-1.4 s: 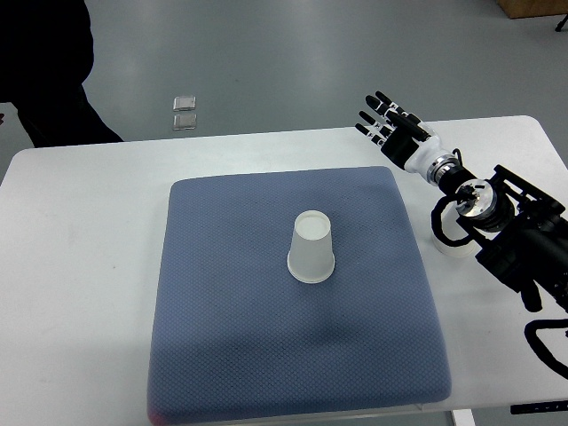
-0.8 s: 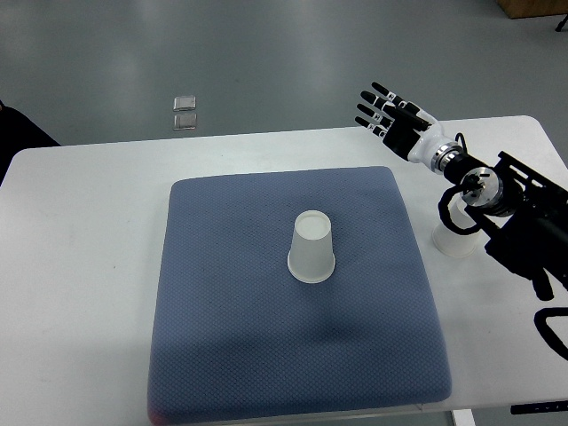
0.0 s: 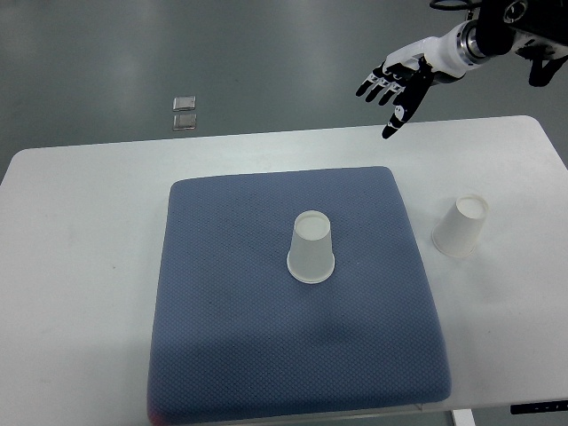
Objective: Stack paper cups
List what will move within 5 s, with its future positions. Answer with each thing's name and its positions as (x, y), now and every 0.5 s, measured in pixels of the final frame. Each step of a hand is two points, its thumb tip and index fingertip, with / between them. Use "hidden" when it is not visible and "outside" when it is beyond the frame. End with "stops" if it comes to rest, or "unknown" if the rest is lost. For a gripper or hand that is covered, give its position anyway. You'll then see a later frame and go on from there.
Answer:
white paper cup: (460, 227) (460, 227) (460, 227) (460, 227) (460, 227) (460, 227) (460, 227) (459, 225) (458, 221) (457, 214) (446, 169)
five-fingered robot hand: (385, 137)/(358, 94) (412, 147)/(374, 107) (439, 156)/(390, 121) (467, 173)/(416, 140) (484, 197)/(442, 163) (479, 214)/(445, 178) (479, 227)/(451, 189) (480, 227)/(456, 195) (479, 222)/(457, 191) (479, 214)/(456, 184) (474, 168)/(445, 139)

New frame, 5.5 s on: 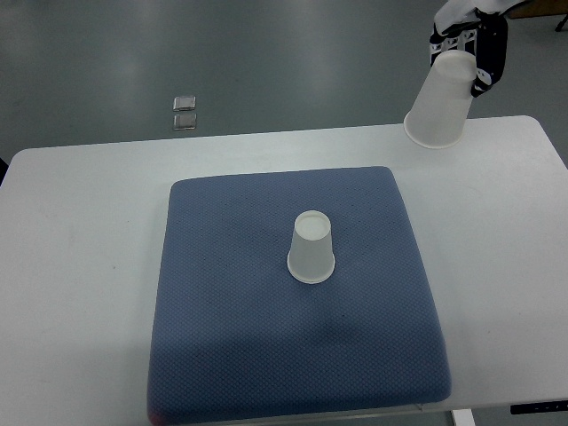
white paper cup: (441, 100) (375, 131) (310, 161) (273, 182) (289, 189) (305, 193) (312, 198) (315, 203) (315, 207) (316, 211) (317, 217)
five-fingered robot hand: (475, 95)/(433, 63) (407, 124)/(364, 91) (339, 154)/(294, 120) (301, 175)/(257, 141) (316, 182)/(275, 149) (330, 187)/(290, 155) (336, 192)/(298, 161) (339, 197)/(303, 166) (340, 202)/(305, 171) (341, 207)/(305, 175) (342, 213)/(307, 181)

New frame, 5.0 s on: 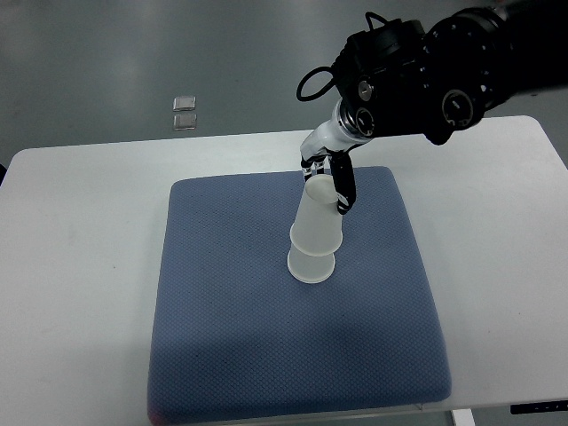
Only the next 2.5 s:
white paper cup: (317, 217) (312, 240) (311, 244) stops
five-fingered robot hand: (342, 213)/(307, 181) (342, 225)/(304, 194) (312, 196)/(277, 156) (321, 102)/(316, 62) (359, 87)/(350, 61) (383, 91)/(367, 75)

